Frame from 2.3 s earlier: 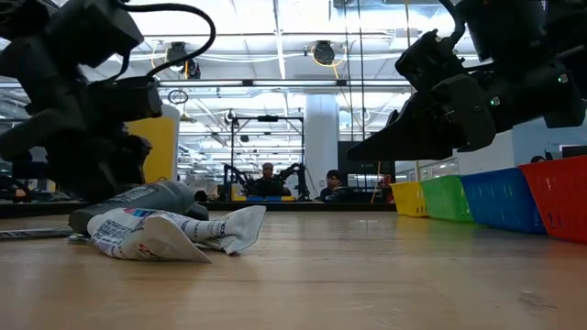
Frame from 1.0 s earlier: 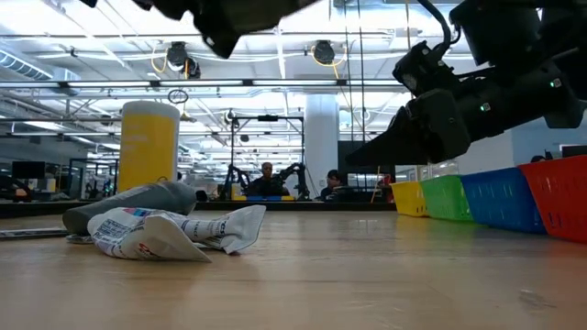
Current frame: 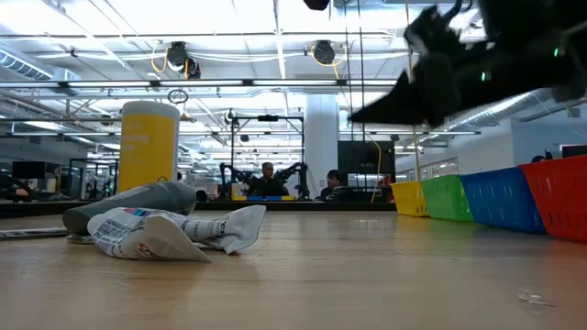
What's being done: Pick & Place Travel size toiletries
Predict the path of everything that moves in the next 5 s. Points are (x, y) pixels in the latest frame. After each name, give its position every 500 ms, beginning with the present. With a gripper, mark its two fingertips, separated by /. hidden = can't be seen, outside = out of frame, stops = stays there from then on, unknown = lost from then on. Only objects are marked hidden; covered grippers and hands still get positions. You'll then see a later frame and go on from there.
red basket: (561, 198) (561, 198) (561, 198) (529, 198) (523, 198) (526, 198) (526, 198) (533, 198) (540, 198) (549, 198) (558, 198)
robot's left gripper: outside outside (545, 119)/outside (565, 112)/outside (570, 112)/outside (522, 86)/(579, 38) (372, 168)/(389, 170) (424, 194)/(444, 179) (460, 135)/(483, 111) stops
robot's right gripper: (345, 130)/(348, 130) (429, 19)/(430, 29) (455, 17)/(452, 29) (455, 21)/(452, 33) (454, 22)/(451, 34) (453, 41)/(449, 52) (441, 36)/(433, 46) outside outside outside (534, 169)/(534, 169)

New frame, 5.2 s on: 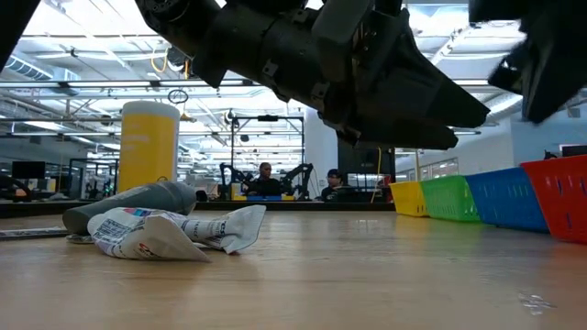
black comb: (33, 234) (33, 234) (33, 234) (33, 234) (33, 234) (33, 234) (33, 234) (33, 234) (33, 234) (46, 231) (57, 229)
red basket: (562, 198) (569, 197) (576, 196) (576, 196) (571, 197) (563, 198) stops
robot's left gripper: (455, 142)/(478, 121) (409, 152)/(428, 143) (357, 135)/(369, 135) (292, 162)/(298, 175) (297, 161)/(304, 172) (290, 115)/(298, 123) (199, 80)/(194, 82) (109, 195)/(92, 193) (107, 213)/(75, 221) (102, 228)/(74, 238) (105, 222)/(100, 224)
robot's right gripper: (516, 143)/(516, 143) (559, 201)/(559, 201) (526, 119)/(526, 119) outside outside (506, 112)/(506, 112) (336, 63)/(334, 69) (315, 98)/(313, 104) (310, 105)/(310, 111) stops

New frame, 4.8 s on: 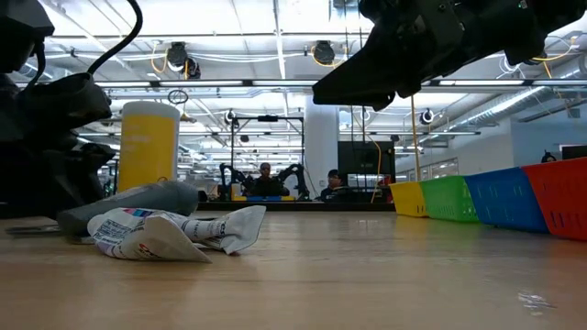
robot's left gripper: (100, 230)/(86, 235) (131, 198)/(130, 198) (123, 194)/(123, 194) (80, 217)/(80, 217) (125, 223)/(125, 223) (181, 226)/(181, 226) (200, 175)/(199, 175) (128, 221)/(127, 221) (172, 226)/(172, 226) (188, 218)/(188, 218) (147, 200)/(147, 200)
robot's right gripper: (311, 104)/(310, 111) (311, 105)/(310, 111) (291, 127)/(295, 146) (215, 184)/(232, 208) (236, 213)/(253, 233) (246, 224)/(263, 243) (248, 209)/(265, 228) (249, 216)/(267, 233) (246, 217)/(263, 234) (242, 213)/(257, 230) (242, 213)/(257, 230)

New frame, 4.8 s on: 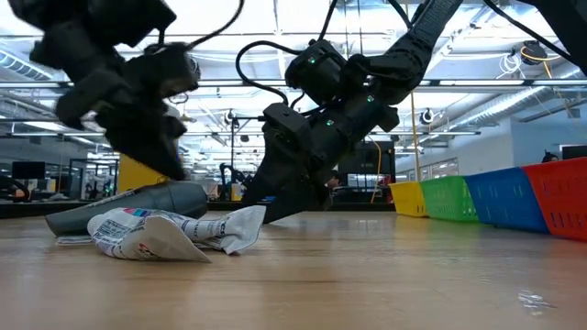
black comb: hidden hidden hidden hidden (225, 221) (225, 221) (240, 221) (245, 221) (257, 219) (277, 219) (290, 221)
robot's left gripper: (188, 183)/(187, 183) (145, 225)/(145, 225) (176, 213)/(176, 213) (159, 219)/(159, 219) (191, 235)/(191, 235) (208, 201)/(208, 201) (210, 225)/(209, 225) (222, 185)/(222, 185) (183, 226)/(183, 226) (217, 231)/(217, 231) (218, 208)/(218, 208)
robot's right gripper: (242, 213)/(258, 230) (241, 211)/(257, 228) (243, 209)/(259, 227) (247, 211)/(264, 228) (250, 212)/(265, 230) (254, 217)/(266, 230) (268, 222)/(280, 232) (294, 227)/(304, 237) (287, 218)/(297, 233) (288, 218)/(298, 234) (312, 217)/(321, 227)

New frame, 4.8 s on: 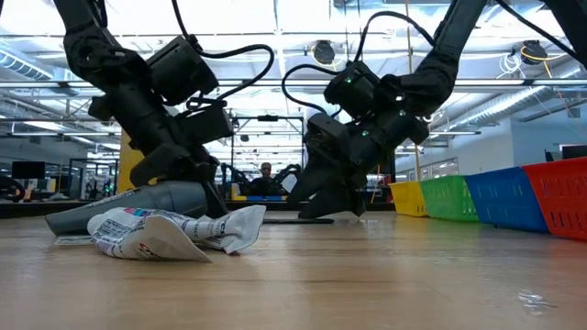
black comb: (290, 221) (290, 221) (288, 221) (284, 221) (284, 221) (282, 221) (281, 222) (277, 222) stops
robot's left gripper: (219, 227)/(219, 227) (213, 210)/(213, 210) (213, 210)/(213, 210) (213, 210)/(213, 210) (215, 208)/(215, 208) (233, 190)/(233, 190) (253, 178)/(250, 175) (258, 208)/(253, 206) (261, 205)/(253, 205) (249, 204)/(245, 204) (232, 229)/(231, 229)
robot's right gripper: (298, 227)/(307, 240) (335, 213)/(345, 223) (316, 220)/(327, 231) (308, 215)/(317, 220) (303, 236)/(305, 228) (307, 250)/(307, 245) (303, 245)/(303, 239) (302, 234)/(302, 229) (297, 210)/(297, 210) (307, 187)/(310, 193) (303, 203)/(312, 223)

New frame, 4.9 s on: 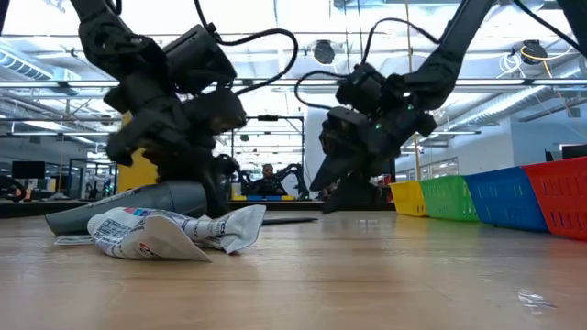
black comb: (274, 222) (276, 221) (278, 221) (289, 220) (299, 219) (304, 219) (311, 219) (337, 213) (362, 187) (412, 137) (451, 154)
robot's left gripper: (223, 223)/(223, 223) (238, 243)/(238, 243) (221, 200)/(220, 199) (236, 230)/(235, 230) (247, 218)/(247, 218) (271, 204)/(271, 204) (310, 233)/(310, 233) (303, 233)/(303, 233) (260, 182)/(260, 182) (265, 173)/(265, 173) (267, 169)/(268, 168)
robot's right gripper: (307, 198)/(316, 218) (300, 209)/(310, 229) (300, 205)/(312, 224) (301, 212)/(313, 231) (310, 217)/(321, 237) (320, 219)/(330, 241) (317, 218)/(327, 241) (331, 235)/(335, 246) (346, 204)/(346, 204) (413, 150)/(413, 150) (435, 170)/(435, 170)

